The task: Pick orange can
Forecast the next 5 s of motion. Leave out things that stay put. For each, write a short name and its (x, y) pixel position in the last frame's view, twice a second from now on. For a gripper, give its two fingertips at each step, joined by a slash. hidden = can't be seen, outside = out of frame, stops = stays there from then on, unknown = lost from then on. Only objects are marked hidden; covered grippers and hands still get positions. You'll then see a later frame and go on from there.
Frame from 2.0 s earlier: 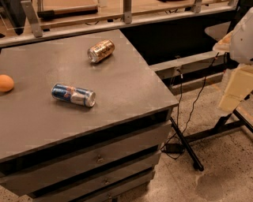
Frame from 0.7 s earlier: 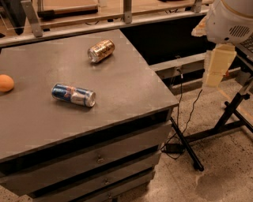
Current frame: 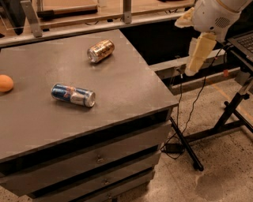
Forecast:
robot gripper: (189, 74)/(176, 24) (175, 66)/(171, 16) (164, 61)/(167, 10) (160, 63)/(163, 14) (145, 64)/(150, 17) (127, 68)/(140, 26) (109, 72)/(130, 35) (104, 67)/(126, 34) (102, 60)/(126, 31) (104, 58)/(125, 34) (108, 58)/(123, 36)

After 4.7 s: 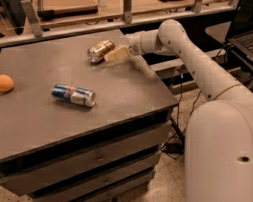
orange can: (101, 51) (101, 51) (101, 51) (101, 51) (98, 54) (95, 57) stops
robot gripper: (106, 58)/(125, 36) (109, 58)/(122, 36) (111, 60)/(119, 36) (111, 63)/(114, 37) (107, 62)/(109, 42) (108, 56)/(108, 47) (119, 50)/(117, 46) (127, 48)/(125, 44) (123, 52)/(121, 47) (117, 58)/(115, 46) (115, 63)/(112, 38)

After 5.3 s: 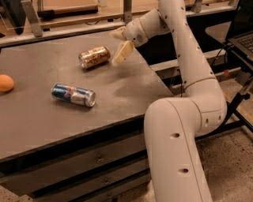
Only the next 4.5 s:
orange can: (94, 57) (94, 57) (94, 57) (94, 57) (94, 57) (91, 60) (93, 57) (96, 50) (94, 47) (92, 46)
robot gripper: (114, 64)/(110, 34) (110, 65)/(106, 34) (107, 67)/(103, 36) (105, 68)/(101, 39) (103, 69)/(98, 45) (99, 65)/(97, 50) (102, 62)/(100, 47) (105, 55)/(104, 39) (103, 52)/(102, 36) (102, 51)/(102, 34)

